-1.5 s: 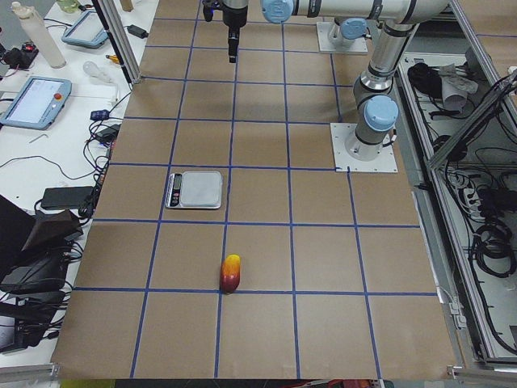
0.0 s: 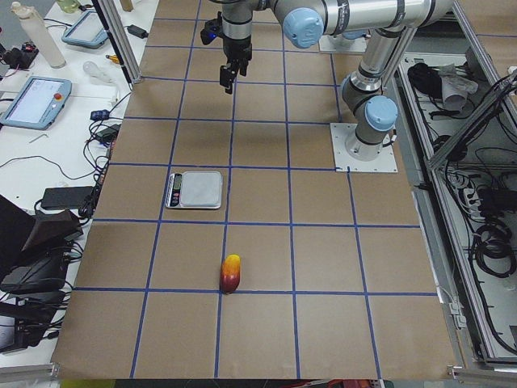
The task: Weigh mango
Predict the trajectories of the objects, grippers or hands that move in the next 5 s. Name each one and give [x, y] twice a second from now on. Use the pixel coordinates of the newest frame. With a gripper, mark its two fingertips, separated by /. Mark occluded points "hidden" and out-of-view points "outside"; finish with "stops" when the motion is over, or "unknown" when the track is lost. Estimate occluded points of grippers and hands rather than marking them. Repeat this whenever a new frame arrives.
red and yellow mango: [230, 273] [230, 273] [230, 273] [230, 273] [230, 273] [230, 273] [230, 273] [230, 273] [230, 273] [229, 271] [225, 260]
black robot gripper: [229, 94]/[243, 76] [231, 155]/[254, 139] [233, 215]/[263, 202] [217, 255]/[250, 250] [213, 271]/[246, 270] [213, 278]/[245, 280] [215, 280]/[246, 281] [216, 280]/[245, 281] [218, 280]/[243, 281] [218, 278]/[241, 279] [214, 266]/[236, 267]

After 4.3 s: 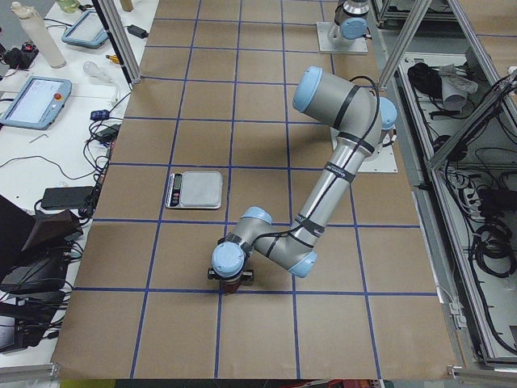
red and yellow mango: [230, 273] [228, 268] [218, 241] [206, 211] [195, 184] stops
black robot gripper: [219, 280]/[242, 280] [217, 275]/[239, 275] [206, 247]/[229, 248] [195, 217]/[217, 217] [185, 189]/[207, 189] [186, 182]/[210, 182] [186, 175]/[213, 174] [187, 167]/[217, 165] [211, 139]/[241, 135] [224, 122]/[252, 112] [236, 105]/[261, 90]

